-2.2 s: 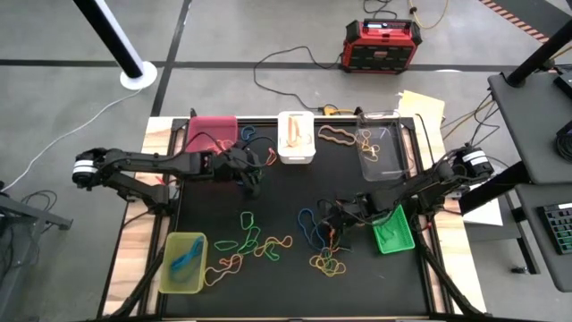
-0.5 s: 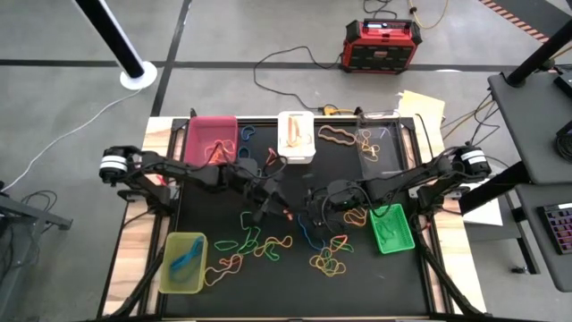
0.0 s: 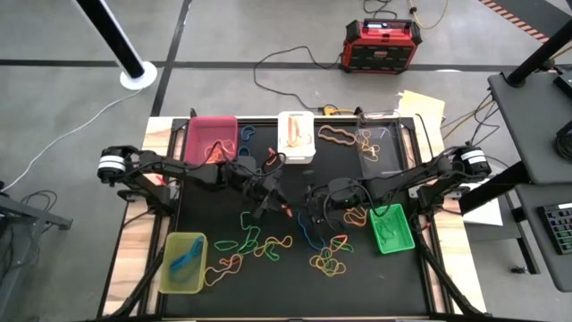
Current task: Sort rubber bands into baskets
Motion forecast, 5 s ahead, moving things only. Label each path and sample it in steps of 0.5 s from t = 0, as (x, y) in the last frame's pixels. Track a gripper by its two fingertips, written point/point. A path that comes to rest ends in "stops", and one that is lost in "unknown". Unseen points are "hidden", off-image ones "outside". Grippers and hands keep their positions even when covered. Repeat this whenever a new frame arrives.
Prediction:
small orange rubber band: (287, 210) (287, 208) (284, 198) (224, 147) (216, 147) (208, 148) (200, 148) stops
yellow rubber band: (273, 245) (273, 245) (273, 245) (273, 245) (273, 245) (273, 245) (273, 245) (273, 245) (271, 240) (278, 217) hidden
left gripper: (289, 207)/(284, 212) (287, 206)/(285, 208) (282, 196)/(282, 199) (224, 145)/(225, 148) (229, 160)/(226, 167) (234, 175)/(228, 186) (240, 191)/(229, 206) stops
right gripper: (289, 207)/(290, 210) (290, 203)/(291, 212) (294, 186)/(296, 202) (288, 178)/(289, 193) (283, 196)/(287, 210) (279, 213)/(285, 228) (274, 231)/(283, 245) (271, 235)/(277, 245) (272, 233)/(273, 236) (275, 211)/(277, 214) (309, 183)/(309, 187)

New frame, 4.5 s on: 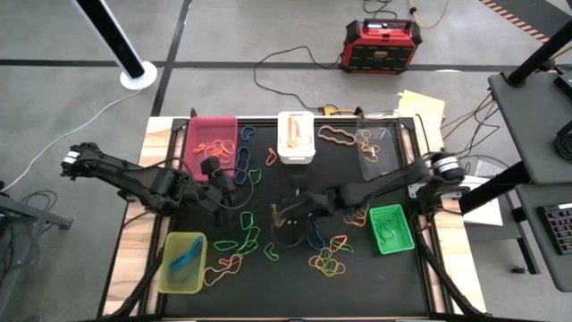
yellow rubber band: (278, 217) hidden hidden hidden hidden (370, 150) stops
left gripper: (235, 191)/(225, 207) (236, 192)/(226, 208) (236, 194)/(226, 210) (239, 200)/(228, 215) (245, 211)/(233, 226) (250, 222)/(239, 236) (250, 223)/(239, 236) (247, 218)/(237, 232) (246, 216)/(237, 228) (248, 220)/(243, 226) (254, 217)/(253, 220)
right gripper: (275, 211)/(277, 214) (309, 183)/(309, 187) (342, 155)/(342, 161) (356, 146)/(356, 154) (341, 166)/(343, 177) (326, 186)/(331, 199) (320, 189)/(325, 204) (314, 190)/(318, 207) (309, 192)/(314, 209) (309, 193)/(313, 210) (300, 197)/(304, 214)

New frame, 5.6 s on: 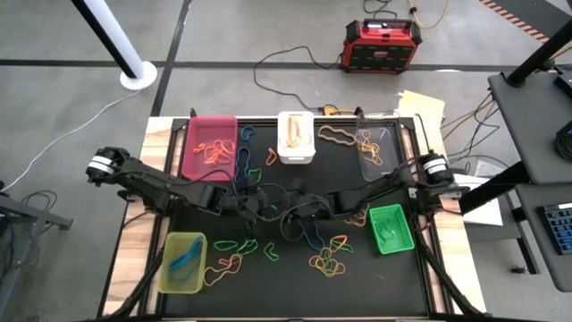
small green rubber band: (273, 209) (274, 209) hidden hidden hidden hidden hidden (388, 236) stops
left gripper: (271, 207)/(270, 210) (272, 205)/(270, 213) (266, 205)/(261, 219) (258, 211)/(251, 226) (251, 219)/(240, 233) (245, 227)/(235, 238) (240, 234)/(234, 242) (236, 242)/(233, 245) (246, 233)/(244, 235) (259, 219)/(258, 222) (270, 210)/(269, 213)
right gripper: (275, 204)/(279, 218) (274, 208)/(276, 212) (313, 214)/(314, 217) (342, 218)/(345, 224) (366, 222)/(373, 231) (367, 224)/(376, 235) (354, 224)/(362, 236) (341, 224)/(349, 237) (323, 219)/(331, 234) (305, 214)/(311, 230) (286, 206)/(290, 223)

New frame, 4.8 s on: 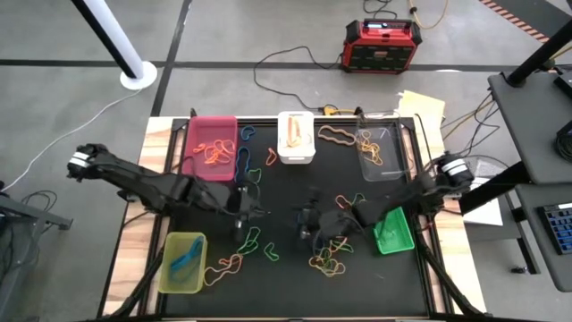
oval green rubber band: hidden (273, 210) (275, 208) hidden hidden hidden (390, 233) stops
left gripper: (267, 211)/(266, 214) (274, 209)/(273, 212) (275, 205)/(274, 210) (266, 196)/(263, 211) stops
right gripper: (294, 210)/(299, 228) (273, 200)/(275, 216) (275, 207)/(276, 210) (317, 209)/(318, 212) (376, 220)/(378, 224) (380, 223)/(384, 229) (377, 221)/(384, 233) (343, 202)/(349, 215) (337, 198)/(341, 207) (337, 201)/(339, 203) (324, 200)/(326, 203)

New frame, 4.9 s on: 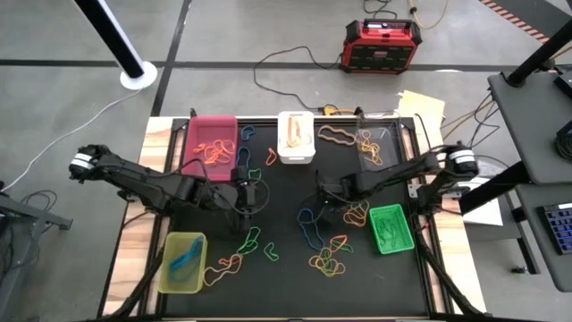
small orange rubber band: hidden (278, 212) (277, 213) (275, 211) (272, 206) (260, 191) hidden hidden hidden hidden (217, 149)
left gripper: (265, 193)/(262, 210) (269, 198)/(266, 216) (271, 203)/(269, 218) (270, 208)/(268, 212) (267, 204)/(266, 206) (258, 189)/(257, 192) (238, 166)/(238, 169) (231, 157)/(232, 165) (224, 149)/(226, 160) (232, 157)/(233, 172) (247, 172)/(245, 188)
right gripper: (332, 199)/(333, 201) (294, 208)/(296, 210) (276, 212)/(277, 214) (275, 209)/(277, 213) (277, 198)/(280, 210) (284, 180)/(281, 193) (286, 177)/(282, 192) (287, 178)/(284, 192) (288, 179)/(285, 193) (292, 183)/(290, 197) (301, 195)/(304, 209)

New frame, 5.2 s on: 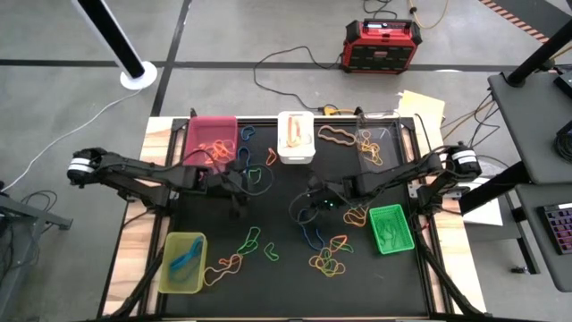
long blue rubber band: (311, 229) (311, 229) (312, 229) (294, 220) (284, 215) (284, 214) (269, 222) (238, 235) (210, 245) hidden hidden
left gripper: (253, 178)/(250, 195) (256, 180)/(253, 197) (264, 182)/(261, 199) (275, 193)/(270, 211) (281, 200)/(275, 215) (280, 205)/(277, 211) (267, 215)/(266, 217) (237, 229)/(235, 232) (207, 243)/(203, 246) (198, 253)/(189, 258) (193, 259)/(181, 265)
right gripper: (305, 199)/(309, 214) (307, 216)/(313, 226) (311, 222)/(313, 224) (294, 215)/(295, 218) (283, 211)/(284, 213) (282, 208)/(284, 215) (285, 201)/(288, 215) (287, 196)/(290, 213) stops

